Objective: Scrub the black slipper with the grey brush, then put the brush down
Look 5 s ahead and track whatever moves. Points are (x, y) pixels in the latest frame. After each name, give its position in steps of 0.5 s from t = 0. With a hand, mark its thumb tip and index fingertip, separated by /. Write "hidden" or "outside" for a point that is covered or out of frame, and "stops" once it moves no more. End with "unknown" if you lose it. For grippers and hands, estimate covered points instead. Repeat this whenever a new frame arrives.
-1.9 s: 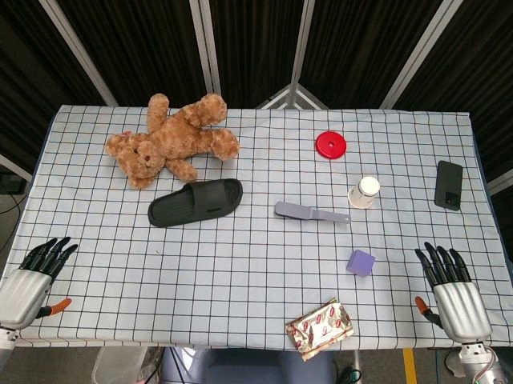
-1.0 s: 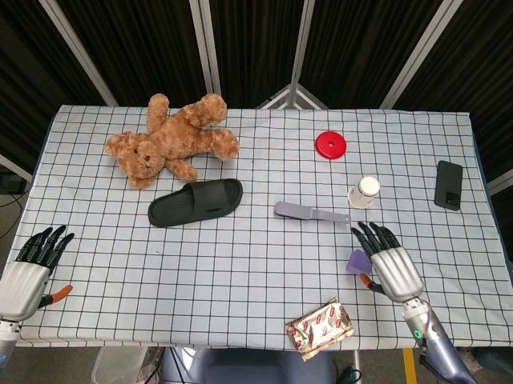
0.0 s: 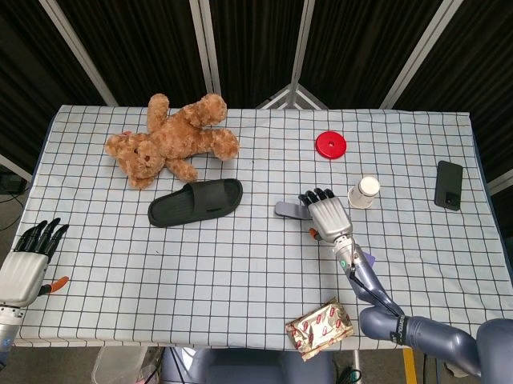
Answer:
grey brush: (310, 213) (310, 213) (310, 213) (310, 213) (310, 213) (311, 212) (312, 213) (311, 214) (307, 208) (290, 202) (274, 201)
left robot hand: (68, 278)/(69, 225) (67, 277)/(68, 224) (66, 276)/(68, 223) (66, 276)/(67, 223) (65, 276)/(66, 223) (65, 276)/(66, 222) (69, 275)/(72, 224) (97, 266)/(106, 221) (147, 253)/(164, 215) (162, 247)/(180, 213) (158, 242)/(173, 210)
right robot hand: (310, 229)/(299, 196) (305, 226)/(293, 197) (301, 223)/(291, 197) (296, 221)/(287, 196) (292, 220)/(283, 196) (292, 219)/(283, 197) (292, 220)/(284, 200) (290, 220)/(283, 200) (285, 213)/(279, 194) (268, 207)/(263, 188) (251, 206)/(247, 187)

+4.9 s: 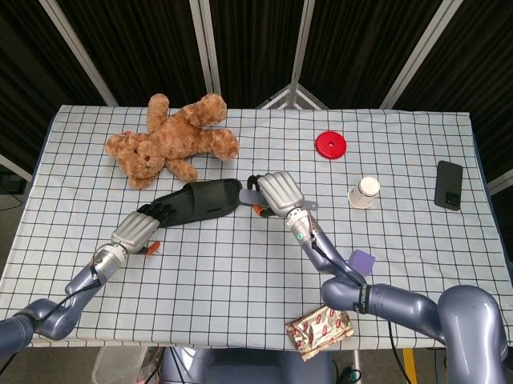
grey brush: (277, 201) (262, 202) (243, 209) (235, 210) (239, 207) (243, 207) (240, 211) (229, 216) (239, 210) (248, 208) (243, 211)
left robot hand: (159, 242)/(174, 210) (157, 242)/(170, 210) (157, 242)/(171, 210) (157, 243)/(171, 212) (157, 245)/(172, 214) (160, 247)/(174, 216) (164, 250)/(179, 218) (167, 254)/(183, 222) stops
right robot hand: (254, 206)/(249, 187) (241, 206)/(238, 187) (221, 213)/(217, 194) (214, 214)/(210, 195) (218, 210)/(214, 192) (222, 210)/(218, 191) (219, 215)/(215, 196) (207, 221)/(202, 202) (217, 214)/(213, 195) (226, 210)/(224, 192) (221, 215)/(218, 196)

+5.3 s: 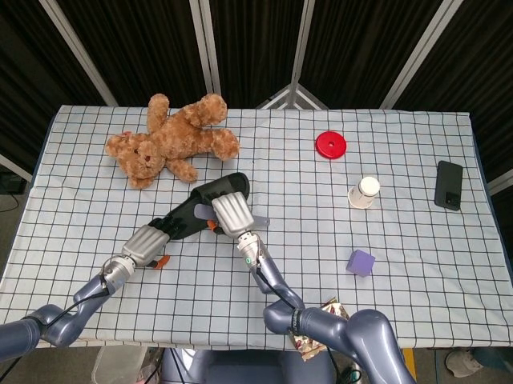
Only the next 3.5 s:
grey brush: (230, 216) (245, 209) (264, 200) (280, 203) (318, 215) (326, 226) stops
left robot hand: (169, 256)/(185, 225) (167, 258)/(184, 227) (166, 263)/(181, 226) (160, 272)/(171, 218) (126, 282)/(132, 226) (122, 281)/(127, 227) (122, 283)/(126, 227) (107, 295)/(107, 238)
right robot hand: (208, 221)/(204, 202) (224, 213)/(221, 194) (243, 204)/(240, 185) (259, 207)/(255, 189) (298, 219)/(294, 201) (307, 228)/(295, 199) (304, 232)/(290, 199) (344, 255)/(335, 216)

